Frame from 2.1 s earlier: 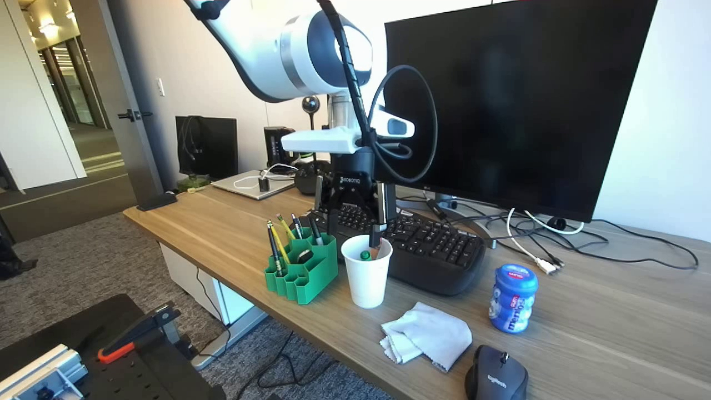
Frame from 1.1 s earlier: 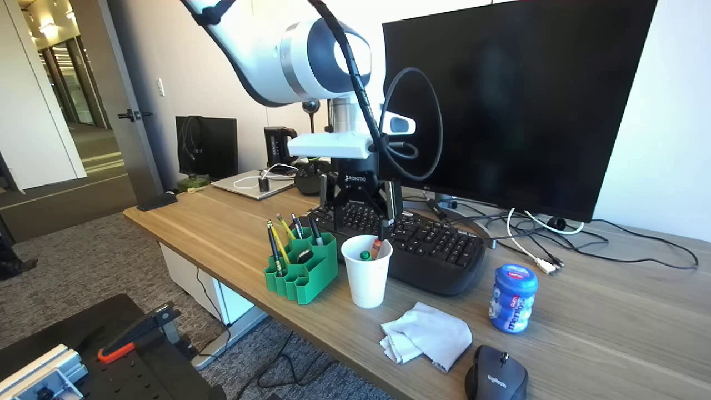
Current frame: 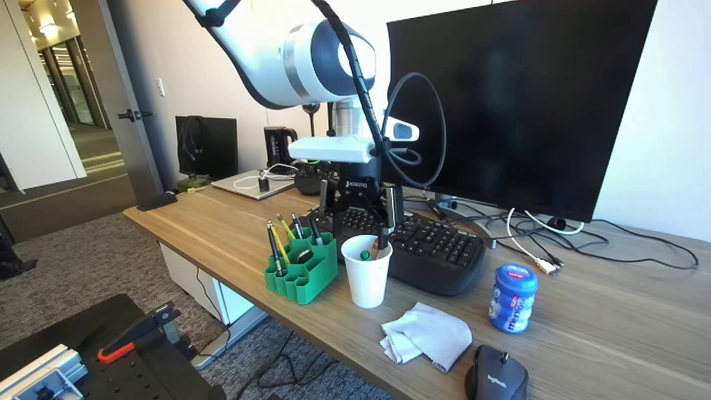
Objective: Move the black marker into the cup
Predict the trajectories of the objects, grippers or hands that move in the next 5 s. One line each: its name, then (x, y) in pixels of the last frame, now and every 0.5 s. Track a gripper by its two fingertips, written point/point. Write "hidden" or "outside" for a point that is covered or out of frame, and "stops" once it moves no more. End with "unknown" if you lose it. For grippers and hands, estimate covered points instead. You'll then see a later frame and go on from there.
white paper cup: (367, 271) (367, 271) (367, 271) (372, 274) (377, 278) (383, 282) stops
gripper: (382, 248)/(340, 238) (380, 250)/(338, 240) (378, 255)/(338, 245) (376, 257)/(340, 248) (365, 258)/(349, 254) (358, 257)/(356, 257) (358, 256)/(357, 256) (368, 254)/(351, 250) (380, 250)/(340, 240) (368, 229)/(326, 221) (351, 215)/(310, 207)

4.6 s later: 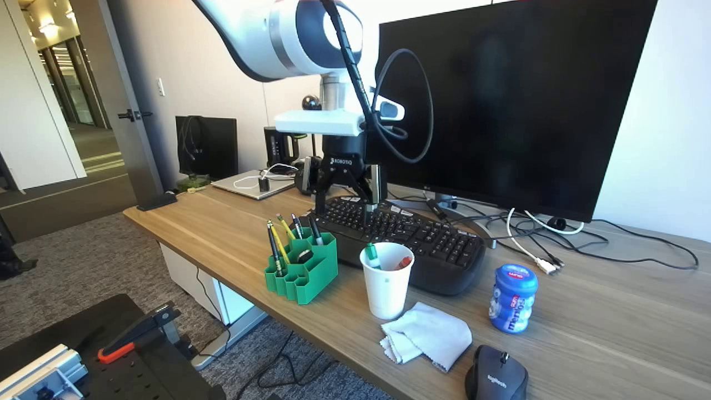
gripper: (364, 225)/(323, 216) (348, 215)/(307, 206) (348, 213)/(309, 205) (340, 220)/(303, 211) (334, 230)/(299, 220) (334, 236)/(299, 226) (335, 237)/(300, 227) (337, 227)/(302, 219) (342, 224)/(308, 216) (345, 227)/(311, 219) (347, 227)/(313, 220)

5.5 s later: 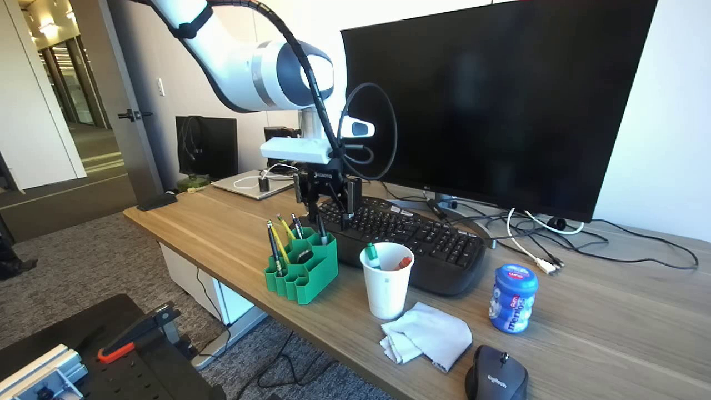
black marker: (324, 240) (327, 239) (329, 239) (337, 231) (345, 222) (352, 214) (357, 211) (361, 207) (359, 198) (367, 188) (385, 183)
green pen organizer: (303, 268) (303, 268) (303, 268) (311, 269) (318, 270) (326, 271) (329, 272) stops
gripper: (345, 229)/(315, 222) (336, 231)/(324, 228) (333, 231)/(327, 230) (333, 229)/(328, 228) (341, 212)/(336, 211) (356, 195)/(350, 194) (363, 193)/(356, 192) (363, 189)/(357, 189) (362, 181)/(356, 180) (368, 168)/(362, 167) (390, 160)/(383, 160)

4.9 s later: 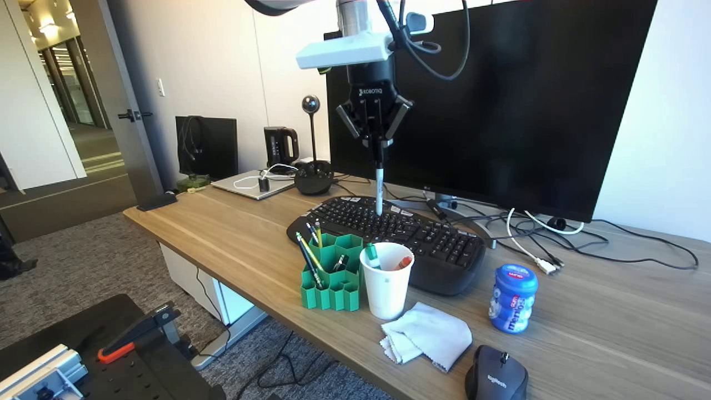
black marker: (380, 180) (400, 191) (391, 207) (389, 217) (386, 238) (383, 263) (382, 271) stops
gripper: (383, 161)/(376, 160) (406, 167)/(397, 167) (399, 184)/(390, 183) (394, 196)/(385, 195) (395, 208)/(386, 207) (396, 221)/(382, 219) (412, 220)/(369, 215) (420, 209)/(367, 204) (416, 177)/(361, 174) (386, 178)/(336, 174) (370, 178)/(324, 174)

